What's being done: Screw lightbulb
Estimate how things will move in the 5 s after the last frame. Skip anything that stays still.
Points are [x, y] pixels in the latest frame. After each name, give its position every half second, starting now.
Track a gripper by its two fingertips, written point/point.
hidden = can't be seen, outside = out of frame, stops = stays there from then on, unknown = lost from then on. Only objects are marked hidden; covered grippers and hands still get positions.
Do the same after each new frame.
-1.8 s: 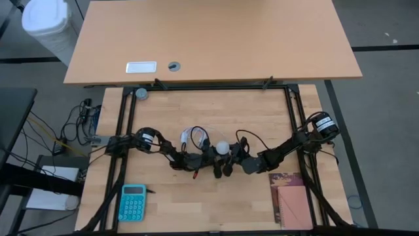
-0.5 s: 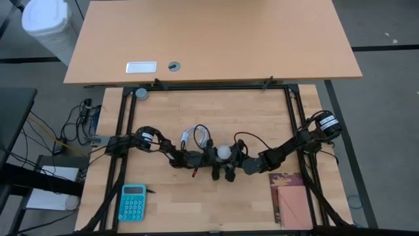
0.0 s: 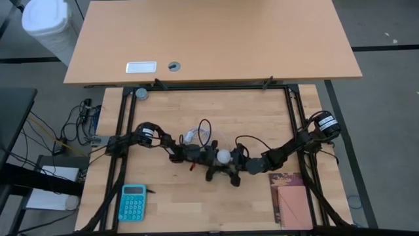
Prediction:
white light bulb: [224, 157] [222, 161] [222, 162] [221, 162] [221, 162] [221, 161] [223, 157] [223, 150] [223, 147] stops
round lamp socket base: [225, 168] [223, 173] [223, 174] [223, 175] [223, 175] [223, 174] [225, 169] [225, 162] [224, 158] stops
robot's left gripper: [229, 162]/[228, 169] [227, 170]/[224, 176] [226, 173]/[223, 179] [227, 170]/[224, 177] [228, 169]/[225, 176] [228, 167]/[226, 174] [229, 162]/[228, 169] [228, 152]/[230, 158] [226, 147]/[229, 153] stops
robot's right gripper: [219, 169]/[221, 156] [219, 170]/[220, 157] [218, 170]/[218, 157] [218, 170]/[218, 157] [218, 169]/[218, 157] [218, 167]/[218, 159] [219, 163]/[220, 156] [220, 157]/[222, 150] [218, 154]/[221, 147] stops

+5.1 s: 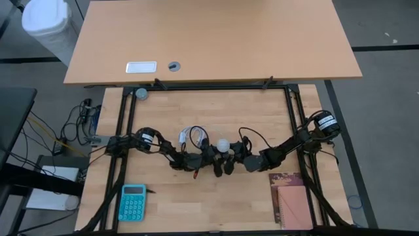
white light bulb: [223, 146] [223, 149] [220, 152] [220, 151] [220, 150] [220, 150] [220, 150] [220, 150] [220, 151] [219, 154] [219, 156]
round lamp socket base: [225, 157] [225, 161] [223, 163] [223, 161] [223, 160] [223, 160] [223, 160] [223, 160] [223, 161] [222, 164] [222, 166]
robot's left gripper: [226, 147]/[229, 153] [228, 151]/[230, 157] [225, 155]/[225, 162] [225, 155]/[225, 161] [225, 154]/[225, 161] [225, 154]/[225, 161] [225, 154]/[225, 161] [225, 154]/[225, 161] [225, 155]/[225, 162] [225, 160]/[224, 167] [225, 162]/[223, 169]
robot's right gripper: [218, 152]/[222, 146] [216, 158]/[222, 148] [216, 165]/[220, 152] [226, 163]/[230, 150] [239, 139]/[247, 127] [243, 104]/[252, 95] [248, 90]/[257, 84] [236, 105]/[240, 98] [234, 138]/[233, 130] [229, 159]/[226, 147] [222, 165]/[220, 152]

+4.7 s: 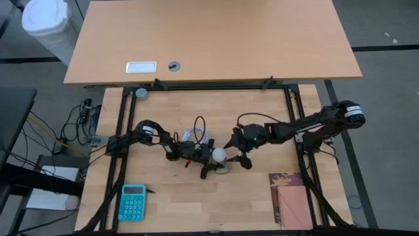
white light bulb: [219, 155] [219, 156] [219, 156] [219, 157] [219, 153] [220, 148] [222, 145] [222, 145] [220, 152] [219, 160] [217, 165]
round lamp socket base: [222, 165] [222, 166] [221, 167] [221, 167] [221, 164] [222, 160] [223, 156] [223, 156] [222, 163] [220, 171] [218, 177]
robot's left gripper: [225, 161]/[224, 168] [225, 162]/[223, 169] [225, 162]/[224, 169] [225, 162]/[224, 169] [226, 156]/[225, 164] [225, 149]/[226, 156] [225, 146]/[228, 152] [226, 146]/[229, 152] [228, 151]/[230, 158] [227, 164]/[226, 171] [222, 176]/[218, 182]
robot's right gripper: [227, 161]/[224, 149] [219, 166]/[217, 153] [217, 166]/[215, 154] [217, 164]/[216, 157] [216, 161]/[217, 153] [216, 155]/[218, 147] [218, 151]/[221, 144] [218, 151]/[221, 144] [217, 160]/[220, 148] [219, 171]/[218, 157] [215, 179]/[212, 164]

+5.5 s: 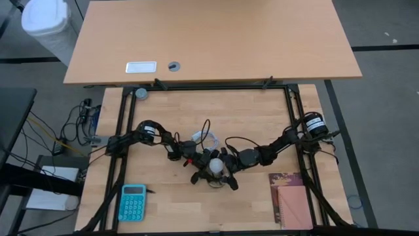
robot's left gripper: [222, 175]/[218, 181] [222, 175]/[218, 181] [223, 175]/[218, 181] [223, 174]/[219, 180] [223, 174]/[219, 180] [223, 174]/[219, 180] [224, 173]/[220, 179] [224, 172]/[220, 178] [224, 172]/[220, 178] [225, 170]/[221, 177] [227, 164]/[225, 171]
robot's right gripper: [212, 181]/[209, 167] [211, 178]/[209, 169] [211, 177]/[209, 169] [211, 175]/[210, 166] [212, 177]/[210, 167] [216, 175]/[213, 166] [216, 174]/[213, 165] [215, 172]/[213, 163] [214, 171]/[213, 164] [214, 170]/[213, 162] [214, 166]/[215, 159]

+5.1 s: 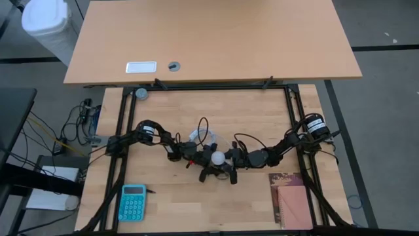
white light bulb: [218, 159] [220, 155] [221, 152] [221, 148] [221, 147] [220, 146] [221, 145] [218, 143] [213, 139] [212, 140] [214, 144]
round lamp socket base: [221, 171] [223, 167] [223, 164] [223, 160] [223, 159] [221, 158] [223, 156] [221, 154] [217, 150] stops
coiled white power cord with plug: [204, 138] [201, 136] [198, 136] [195, 135] [194, 135] [193, 134] [195, 131] [194, 127] [191, 123] stops
robot's left gripper: [227, 163]/[225, 170] [228, 158]/[227, 165] [227, 152]/[228, 159] [225, 148]/[227, 154] [223, 146]/[226, 152] [222, 145]/[225, 151] [223, 147]/[226, 153] [222, 147]/[223, 153] [216, 144]/[218, 150] [215, 145]/[216, 151] [216, 150]/[216, 157]
robot's right gripper: [214, 165]/[215, 158] [215, 162]/[216, 155] [216, 157]/[218, 151] [215, 154]/[218, 148] [214, 152]/[218, 146] [213, 154]/[218, 145] [216, 158]/[222, 145] [225, 159]/[230, 147] [229, 157]/[235, 145] [228, 159]/[234, 147] [227, 162]/[233, 150]

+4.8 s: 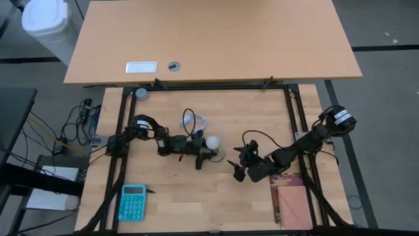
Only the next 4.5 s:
white light bulb: [213, 143] [216, 146] [207, 146] [200, 144] [194, 144] [192, 144] [199, 145] [209, 146] stops
round lamp socket base: [216, 153] [217, 154] [208, 153] [202, 152] [196, 151] [194, 152] [200, 153] [209, 153] stops
robot's left gripper: [216, 149]/[216, 155] [216, 150]/[216, 157] [212, 149]/[211, 159] [202, 143]/[203, 153] [193, 143]/[193, 153] [188, 142]/[189, 153] [197, 148]/[197, 158] [209, 146]/[209, 155] [207, 148]/[207, 156] [205, 146]/[206, 155]
robot's right gripper: [228, 161]/[233, 149] [227, 162]/[233, 150] [230, 163]/[235, 151] [233, 163]/[239, 150] [234, 162]/[239, 150] [234, 161]/[239, 149] [234, 160]/[239, 148] [234, 161]/[240, 149] [235, 163]/[241, 150] [237, 162]/[242, 150]

